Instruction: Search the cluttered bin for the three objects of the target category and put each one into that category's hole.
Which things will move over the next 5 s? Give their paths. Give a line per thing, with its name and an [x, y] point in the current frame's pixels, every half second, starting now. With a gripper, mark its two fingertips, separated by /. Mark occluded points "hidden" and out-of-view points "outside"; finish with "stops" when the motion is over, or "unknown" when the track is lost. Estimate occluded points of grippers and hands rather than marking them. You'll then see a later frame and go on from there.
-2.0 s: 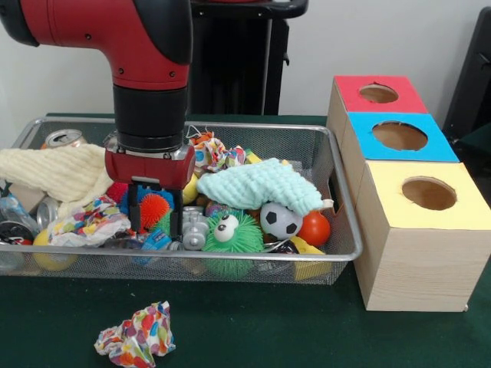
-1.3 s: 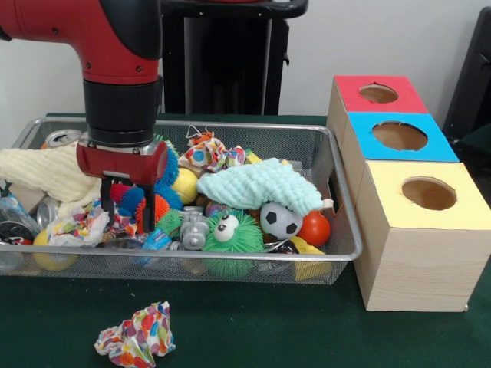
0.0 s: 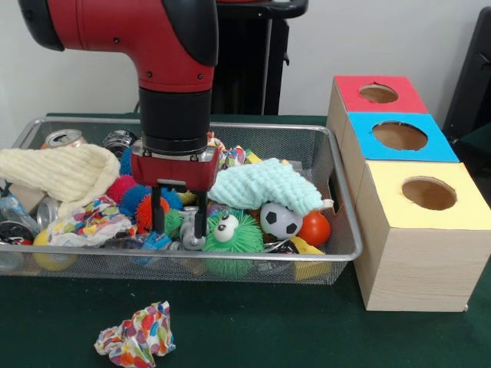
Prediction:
gripper: [190, 236]/[159, 233] [174, 236]/[143, 232] [162, 236]/[132, 232] [169, 238]/[140, 235] [169, 240]/[140, 236] [169, 241]/[140, 237] [166, 240]/[142, 238] [157, 242]/[157, 242] [160, 245]/[159, 245] [175, 247]/[146, 244] [175, 247]/[146, 244]

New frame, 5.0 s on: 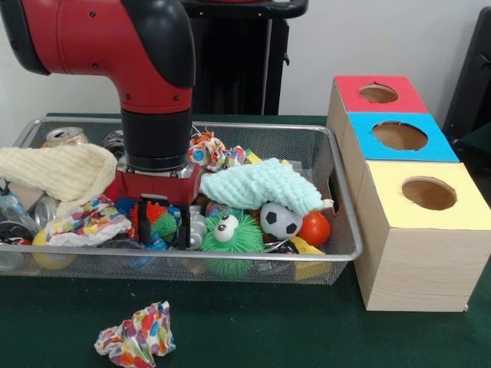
gripper: [175, 247]/[146, 244] [167, 246]/[138, 243] [149, 242]/[120, 238] [148, 242]/[119, 238] [151, 243]/[121, 239] [154, 244]/[124, 240] [166, 249]/[136, 247] [176, 254]/[145, 256] [177, 253]/[146, 258] [181, 253]/[151, 259] [206, 251]/[178, 262]

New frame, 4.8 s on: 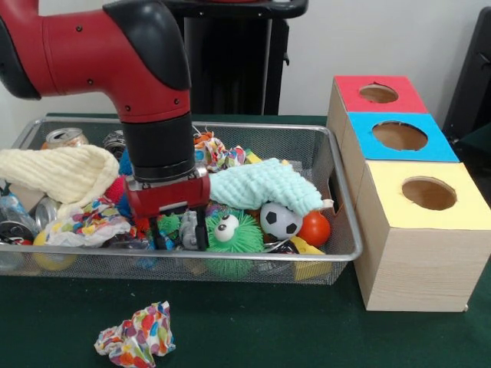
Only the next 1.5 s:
gripper: [192, 253]/[163, 261] [215, 249]/[190, 262] [223, 241]/[202, 258] [243, 230]/[226, 250]

